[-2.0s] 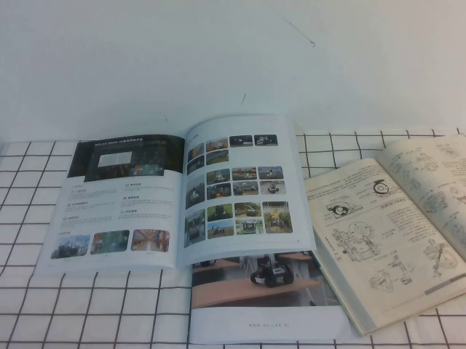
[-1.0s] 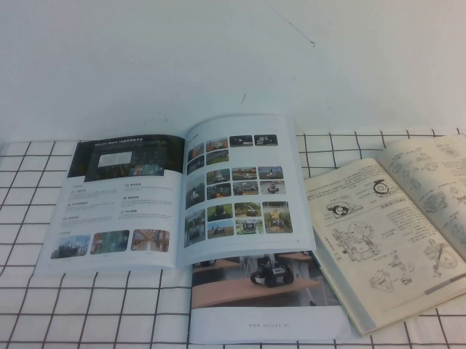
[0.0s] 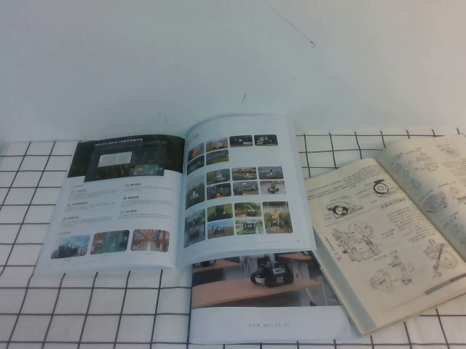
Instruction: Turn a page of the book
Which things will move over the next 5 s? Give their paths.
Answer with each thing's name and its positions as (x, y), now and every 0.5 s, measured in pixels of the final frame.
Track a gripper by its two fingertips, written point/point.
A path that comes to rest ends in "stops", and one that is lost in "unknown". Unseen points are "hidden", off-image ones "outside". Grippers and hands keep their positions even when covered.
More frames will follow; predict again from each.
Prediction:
robot's left gripper: outside outside outside outside (27, 219)/(27, 219) (81, 231)/(81, 231) (124, 223)/(124, 223) (149, 190)/(149, 190) (188, 213)/(188, 213) (182, 233)/(182, 233) (181, 234)/(181, 234)
robot's right gripper: outside outside outside outside outside outside (362, 172)/(367, 172) (307, 196)/(324, 196) (305, 203)/(321, 203) (303, 216)/(319, 217) (294, 210)/(309, 213)

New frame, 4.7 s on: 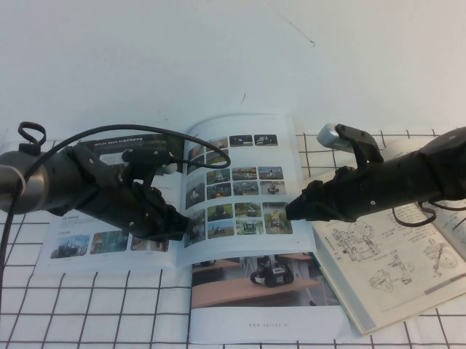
robot's left gripper: (181, 234)/(182, 234) (181, 235)/(181, 235) (181, 236)/(181, 236) (181, 236)/(181, 236) (182, 235)/(182, 235) (175, 238)/(175, 238) (175, 238)/(175, 238) (175, 238)/(175, 238) (175, 238)/(175, 238) (175, 238)/(175, 238) (154, 146)/(154, 146)
robot's right gripper: (297, 213)/(313, 215) (294, 214)/(310, 216) (290, 210)/(305, 213) (267, 188)/(277, 190) (265, 187)/(275, 188) (277, 161)/(282, 162) (255, 168)/(258, 164) (249, 163)/(252, 158) (243, 156)/(246, 151) (238, 160)/(241, 155) (213, 176)/(217, 170)

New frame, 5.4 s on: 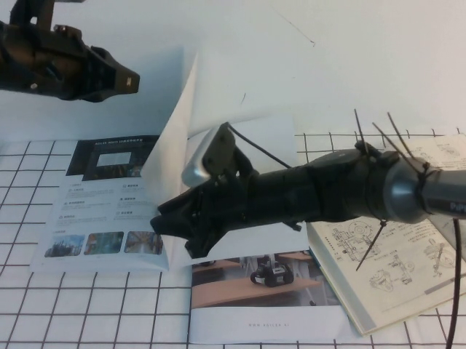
robot's left gripper: (137, 84)/(137, 84) (201, 107)/(201, 107) (179, 163)/(179, 164) (126, 161)/(126, 161) (98, 193)/(98, 193) (103, 205)/(103, 205) (73, 131)/(73, 131) (25, 201)/(26, 201) outside outside outside
robot's right gripper: (167, 215)/(174, 205) (150, 246)/(157, 235) (149, 255)/(157, 245) (149, 212)/(157, 200) (236, 157)/(246, 143) (328, 146)/(342, 128) (413, 167)/(433, 149) outside outside (450, 269)/outside (445, 271)/(463, 259)

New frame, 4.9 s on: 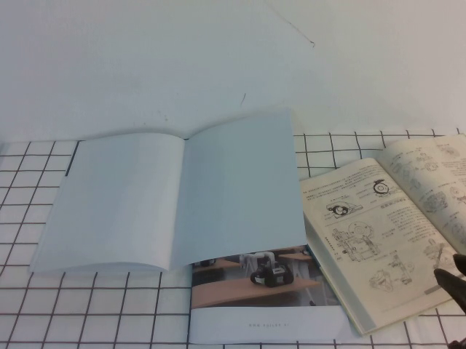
robot's left gripper: outside outside (6, 325)/(6, 325) outside stops
robot's right gripper: (438, 279)/(455, 268) outside outside outside outside outside outside outside outside outside outside

